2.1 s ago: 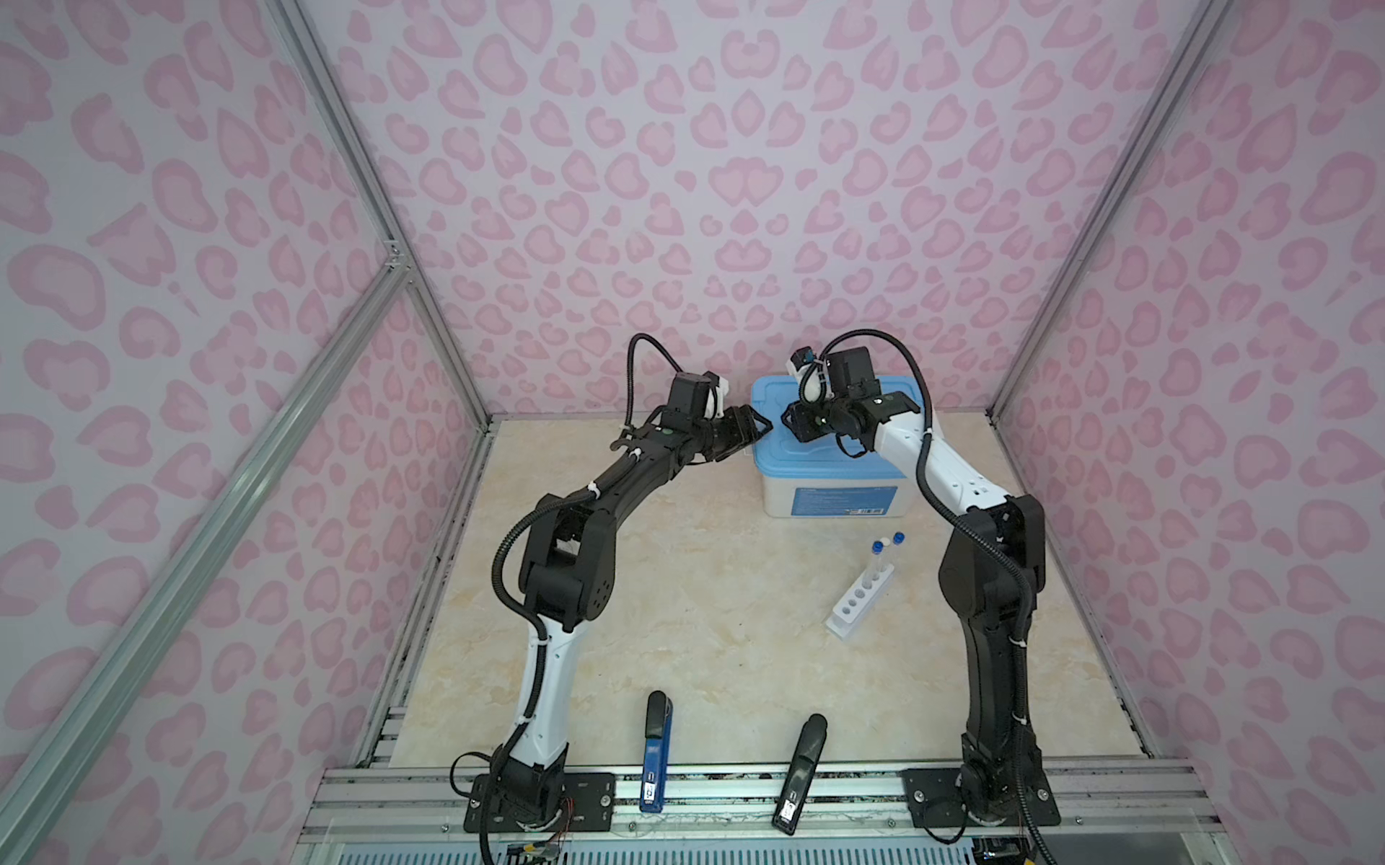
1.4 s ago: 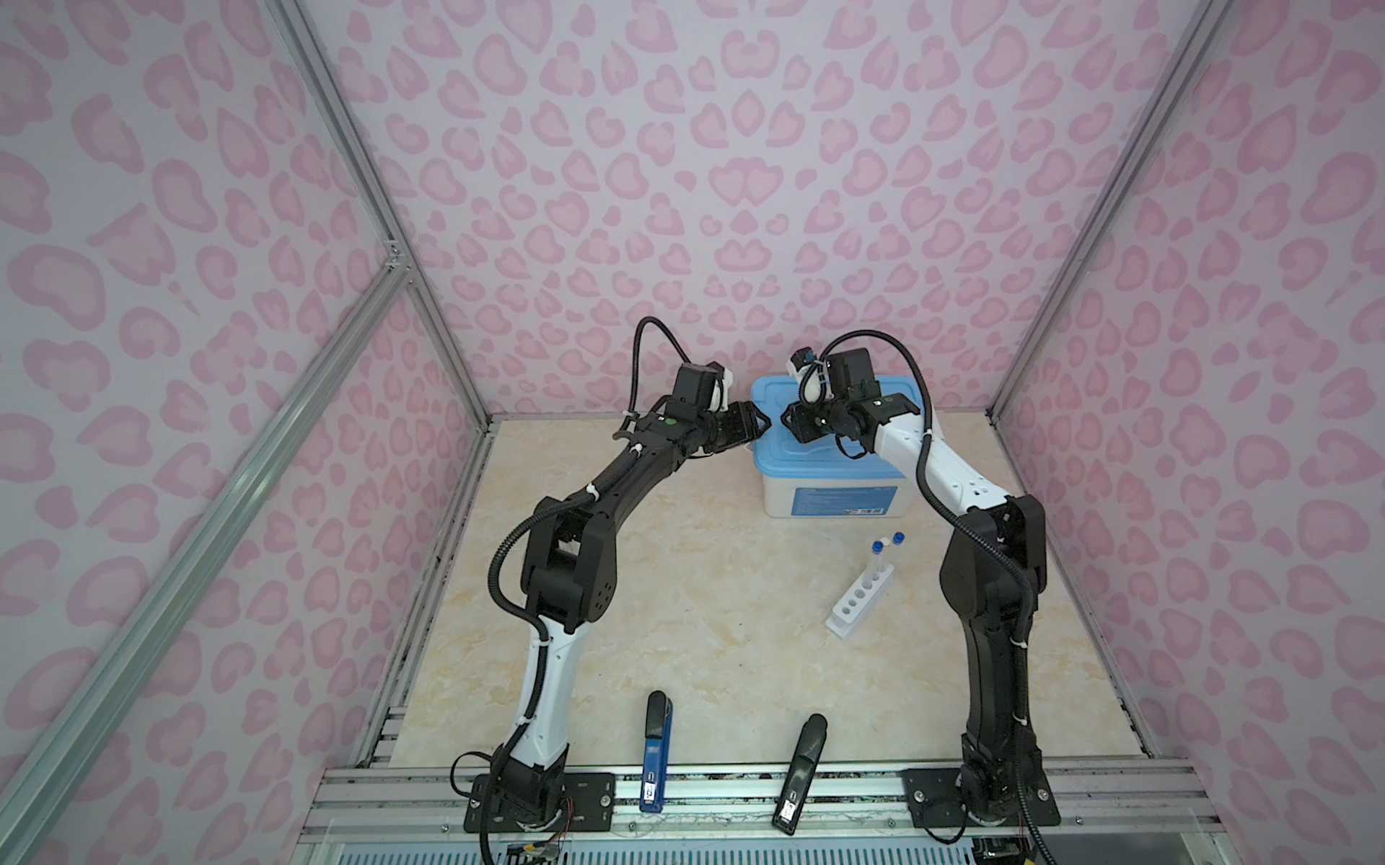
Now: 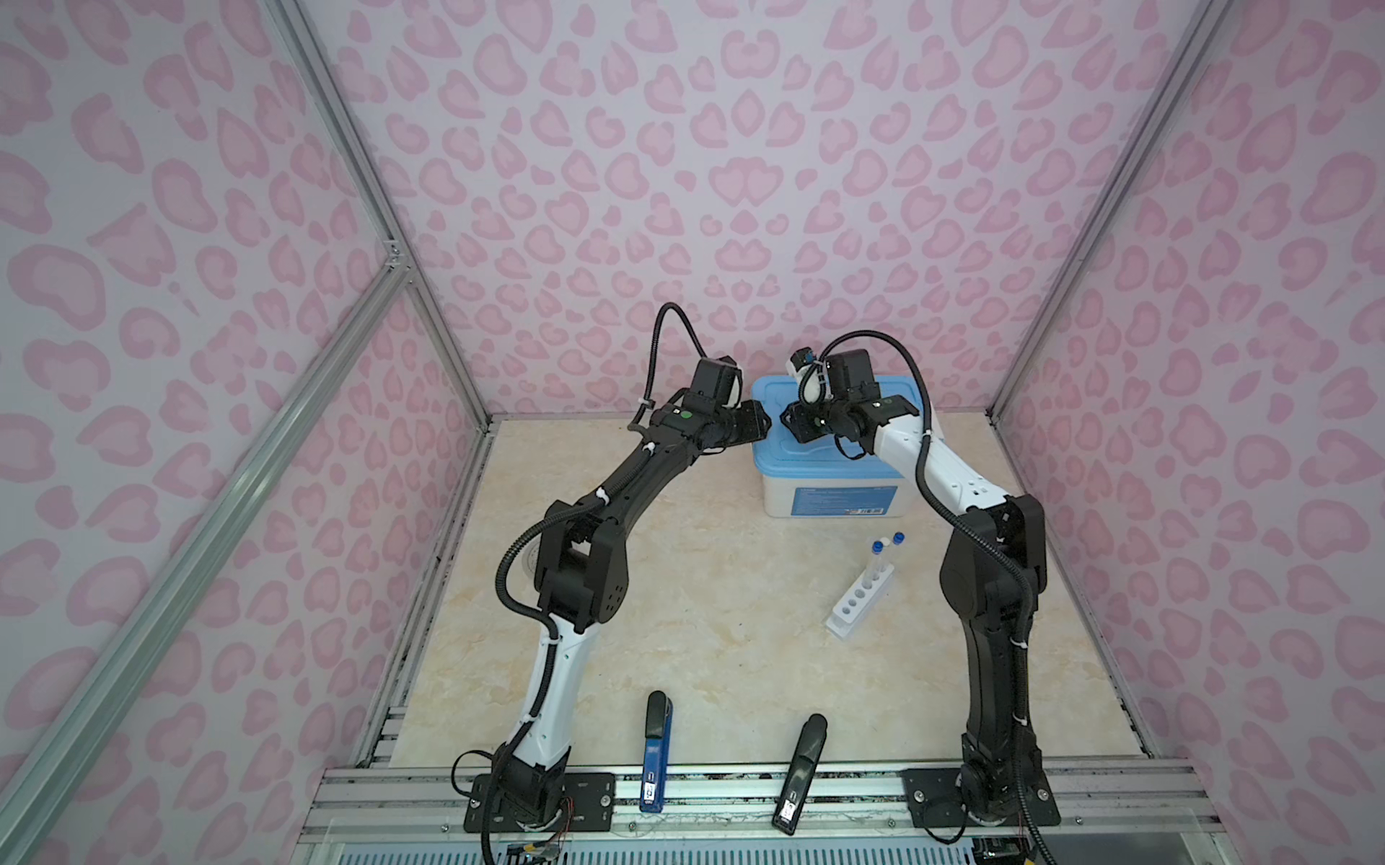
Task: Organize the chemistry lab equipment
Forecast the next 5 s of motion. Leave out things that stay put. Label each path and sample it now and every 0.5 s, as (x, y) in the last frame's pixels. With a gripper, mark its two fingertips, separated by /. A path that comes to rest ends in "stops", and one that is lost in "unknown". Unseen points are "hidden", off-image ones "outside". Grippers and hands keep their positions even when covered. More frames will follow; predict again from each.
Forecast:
robot's left gripper: (751, 426)/(772, 422) (752, 427)/(771, 423) (753, 425)/(770, 422) (754, 424)/(776, 421) (754, 423)/(777, 420) (732, 423)/(758, 421) (686, 407)/(715, 411) (642, 420)/(664, 418) (633, 427)/(653, 423) stops
robot's right gripper: (781, 425)/(796, 420) (781, 424)/(795, 420) (781, 424)/(794, 420) (781, 425)/(793, 421) (778, 422)/(790, 418) (781, 421)/(793, 416) (782, 421)/(794, 417) (765, 435)/(790, 424) (753, 428)/(781, 419) (742, 426)/(772, 419) (747, 421)/(765, 417)

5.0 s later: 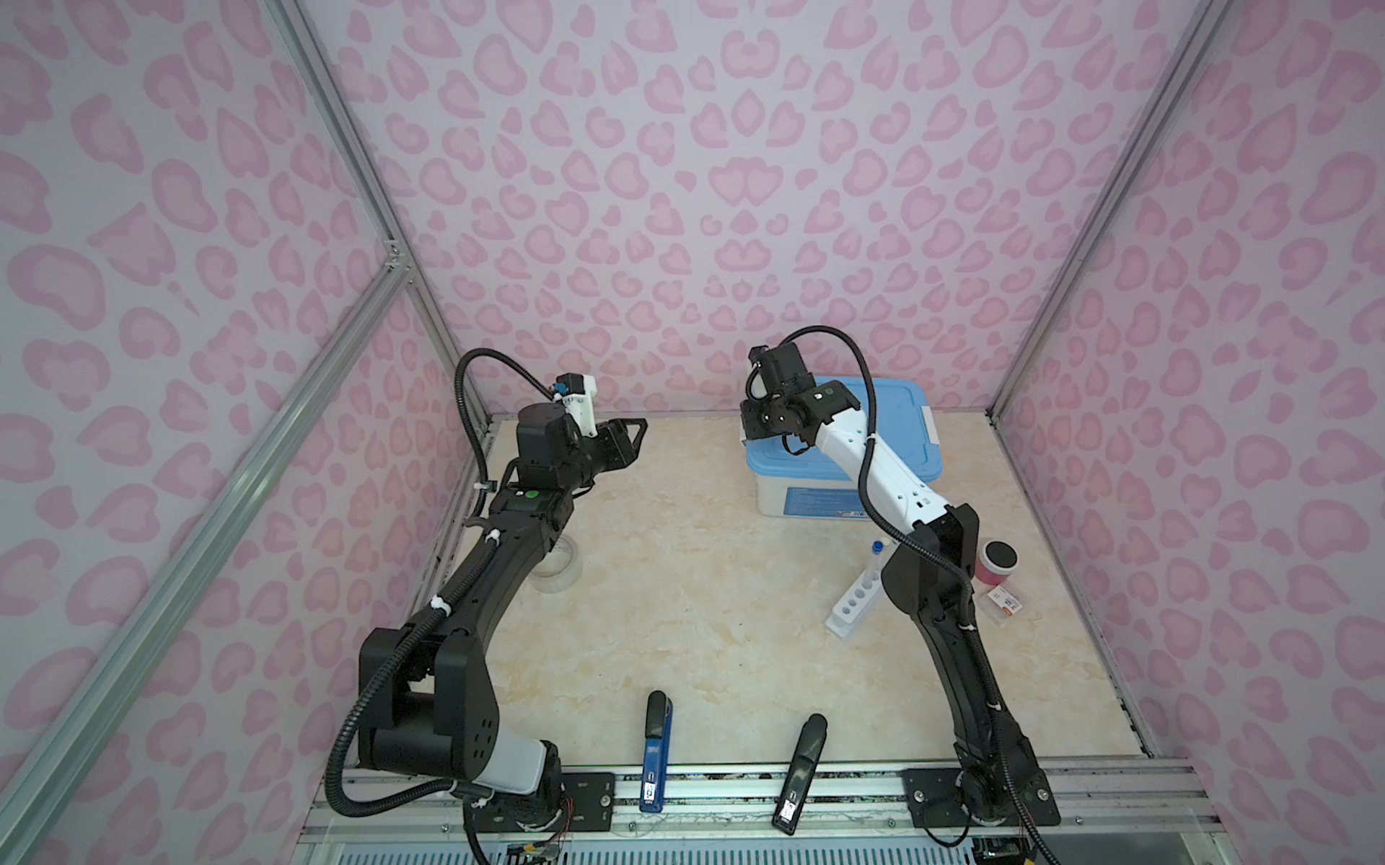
robot's left gripper: (627, 427)/(646, 423) (635, 432)/(653, 427) (672, 432)/(689, 428) (658, 417)/(678, 414) (587, 409)/(627, 410) (544, 487)/(603, 484) (518, 541)/(576, 528) (528, 547)/(583, 539) (527, 539)/(580, 532) stops
robot's right gripper: (747, 421)/(765, 417) (749, 418)/(761, 417) (754, 417)/(761, 417) (759, 414)/(768, 414) (798, 379)/(815, 377) (887, 437)/(933, 436) (942, 521)/(1003, 535) (939, 525)/(997, 540) (929, 531)/(986, 544) stops

